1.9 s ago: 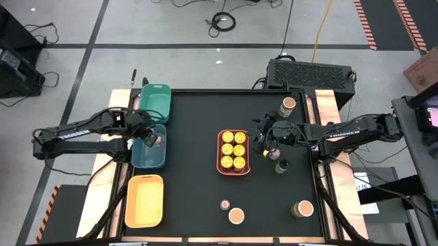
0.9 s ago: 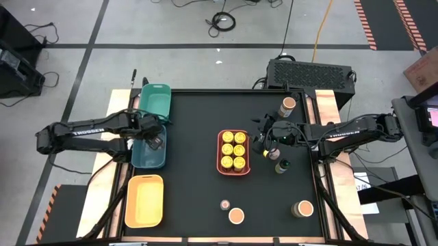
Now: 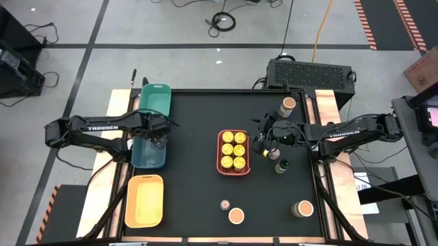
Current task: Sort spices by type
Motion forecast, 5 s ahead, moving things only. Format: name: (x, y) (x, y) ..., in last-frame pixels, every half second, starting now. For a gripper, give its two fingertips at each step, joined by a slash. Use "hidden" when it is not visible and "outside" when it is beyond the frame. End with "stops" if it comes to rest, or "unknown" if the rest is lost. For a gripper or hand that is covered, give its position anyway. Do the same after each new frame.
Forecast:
left gripper: (156, 133)/(151, 141) (157, 132)/(151, 141) (161, 133)/(155, 143) (165, 133)/(159, 145) (191, 140)/(189, 152) (212, 146)/(206, 160) (214, 140)/(208, 154) (211, 132)/(208, 145) (207, 123)/(207, 136) stops
right gripper: (252, 120)/(249, 135) (252, 120)/(249, 135) (251, 120)/(249, 135) (251, 120)/(248, 135) (250, 120)/(248, 135) (252, 121)/(249, 136) (257, 128)/(255, 143) (263, 137)/(263, 151) (269, 146)/(270, 159) (271, 149)/(272, 160) (272, 149)/(273, 159)

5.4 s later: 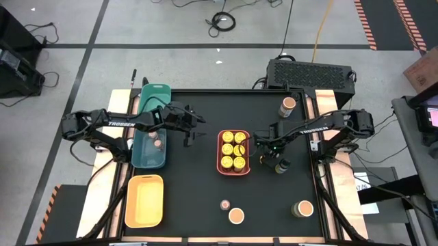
small pink-lidded spice jar: hidden hidden hidden hidden (219, 109) (207, 120) hidden hidden hidden hidden (207, 139)
left gripper: (206, 122)/(206, 134) (204, 119)/(204, 132) (202, 117)/(203, 130) (194, 113)/(195, 126) (185, 109)/(188, 122) (182, 108)/(185, 121) (179, 107)/(182, 120) (180, 108)/(183, 121) (186, 113)/(188, 126) (191, 119)/(193, 131) (200, 126)/(201, 138)
right gripper: (272, 150)/(274, 158) (267, 141)/(268, 149) (261, 133)/(262, 141) (243, 113)/(243, 122) (219, 105)/(218, 114) (207, 122)/(206, 131) (207, 134)/(207, 143) (208, 132)/(208, 142) (214, 123)/(213, 135) (219, 114)/(219, 128) (235, 115)/(237, 128)

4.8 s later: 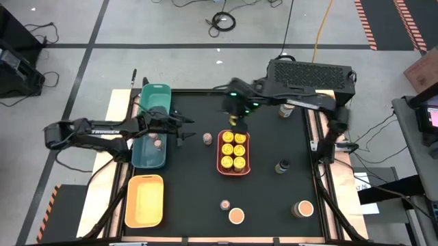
small pink-lidded spice jar: (207, 139) (207, 139) (207, 139) (207, 139) (207, 139) (207, 139) (204, 137) (184, 130) (168, 143) (157, 145) (157, 144)
left gripper: (194, 122)/(196, 134) (203, 127)/(203, 139) (205, 128)/(205, 141) (207, 129)/(206, 141) (209, 132)/(208, 144) (209, 134)/(208, 143) (206, 132)/(205, 141) (186, 125)/(186, 134) (170, 139)/(168, 148) (160, 141)/(158, 149) (160, 140)/(158, 148)
right gripper: (222, 109)/(222, 124) (242, 117)/(244, 131) (247, 119)/(249, 133) stops

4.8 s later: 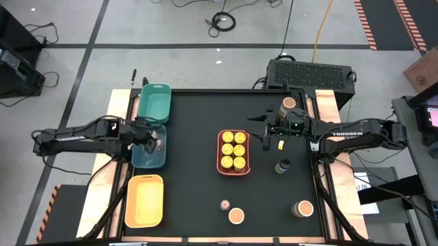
small pink-lidded spice jar: (157, 143) (157, 144) (159, 149) (160, 151) (160, 152) (157, 151) hidden hidden hidden hidden hidden
left gripper: (160, 139)/(158, 148) (159, 140)/(157, 148) (162, 145)/(159, 153) (163, 148)/(158, 155) (162, 149)/(158, 156) (159, 148)/(155, 156) (156, 146)/(151, 155) (167, 152)/(162, 161) (188, 162)/(182, 173) (207, 172)/(201, 183) (218, 187)/(208, 198)

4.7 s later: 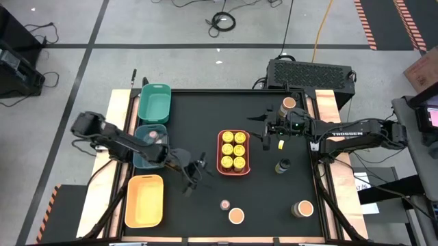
small pink-lidded spice jar: (225, 205) (225, 205) (225, 205) (225, 205) (225, 205) (225, 205) (225, 205) (224, 206) (220, 200) (199, 177) (171, 147)
left gripper: (213, 176)/(205, 187) (220, 191)/(209, 201) (217, 190)/(206, 200) (222, 185)/(211, 200) (226, 188)/(215, 203) (229, 195)/(217, 209) (230, 201)/(220, 211) (228, 203)/(221, 210) (224, 197)/(217, 204) (203, 174)/(197, 181) (173, 143)/(169, 151)
right gripper: (247, 118)/(249, 133) (247, 127)/(249, 142) (249, 133)/(249, 147) (248, 133)/(249, 148) (247, 134)/(249, 150) stops

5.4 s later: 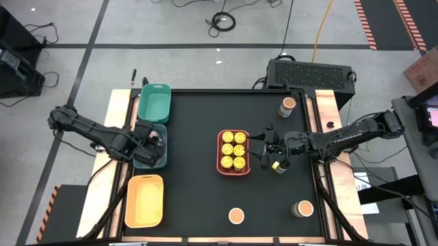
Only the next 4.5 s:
small pink-lidded spice jar: (158, 142) hidden hidden hidden hidden hidden hidden hidden hidden (154, 160)
left gripper: (161, 139)/(156, 146) (159, 141)/(154, 149) (159, 148)/(154, 156) (159, 154)/(153, 161) (158, 156)/(152, 163) (159, 155)/(151, 163) (167, 152)/(160, 162) (178, 149)/(172, 161) (195, 141)/(193, 156) (219, 128)/(218, 141)
right gripper: (247, 137)/(248, 152) (248, 144)/(248, 159) (248, 146)/(248, 160) (247, 146)/(247, 160) (247, 146)/(247, 160) (247, 146)/(247, 160) (246, 146)/(246, 160) (245, 147)/(244, 160) (243, 149)/(242, 163) (244, 157)/(244, 172)

